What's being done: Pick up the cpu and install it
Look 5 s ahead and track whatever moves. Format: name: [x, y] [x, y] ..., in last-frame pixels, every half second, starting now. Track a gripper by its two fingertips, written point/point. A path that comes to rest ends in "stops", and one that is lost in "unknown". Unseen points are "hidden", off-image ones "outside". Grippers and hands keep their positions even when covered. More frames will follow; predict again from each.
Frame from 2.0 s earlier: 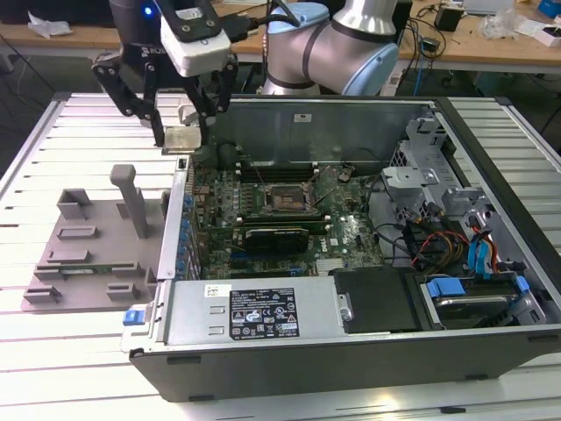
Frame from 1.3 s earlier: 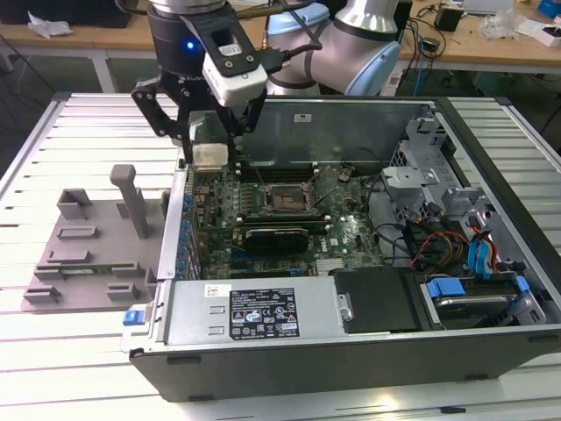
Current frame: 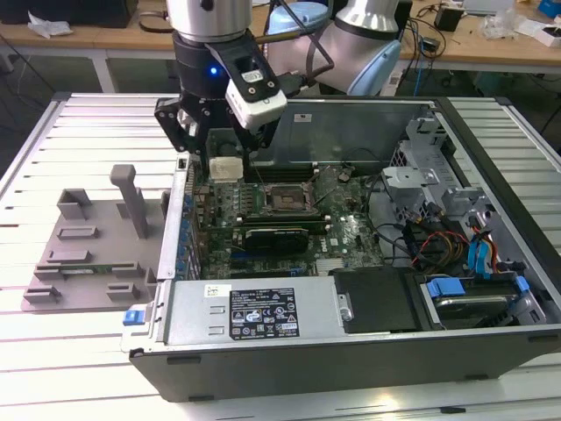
silver square CPU chip: [226, 168] [232, 176] [237, 182] [243, 185] [253, 186] [267, 184] [273, 182] [276, 179] [277, 177] [280, 175] [282, 173]
gripper: [246, 175]/[212, 176] [251, 181]/[218, 183] [254, 186]/[222, 188] [259, 190]/[227, 192] [268, 189]/[238, 191] [282, 188]/[252, 190] [289, 186]/[260, 187] [291, 183]/[262, 185] [292, 179]/[264, 181] [294, 177]/[266, 179] [296, 176]/[268, 177]

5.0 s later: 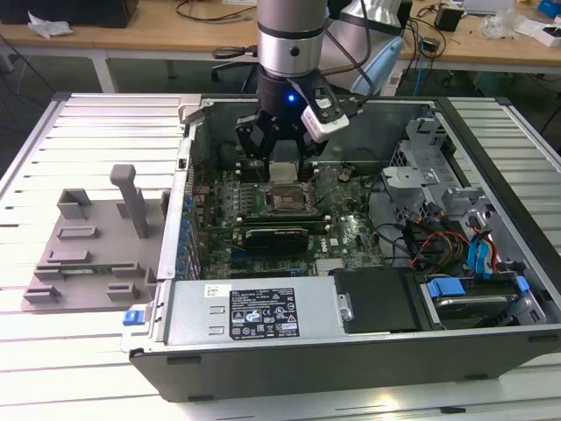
silver square CPU chip: [282, 173] [285, 172] [287, 172] [288, 172] [289, 172] [289, 172] [289, 172] [289, 172] [290, 176] [290, 182] [290, 182]
gripper: [296, 176]/[268, 177] [298, 175]/[271, 176] [300, 174]/[273, 176] [301, 175]/[275, 176] [301, 174]/[275, 176] [301, 174]/[275, 175] [301, 174]/[275, 176] [301, 174]/[275, 176] [302, 183]/[276, 184] stops

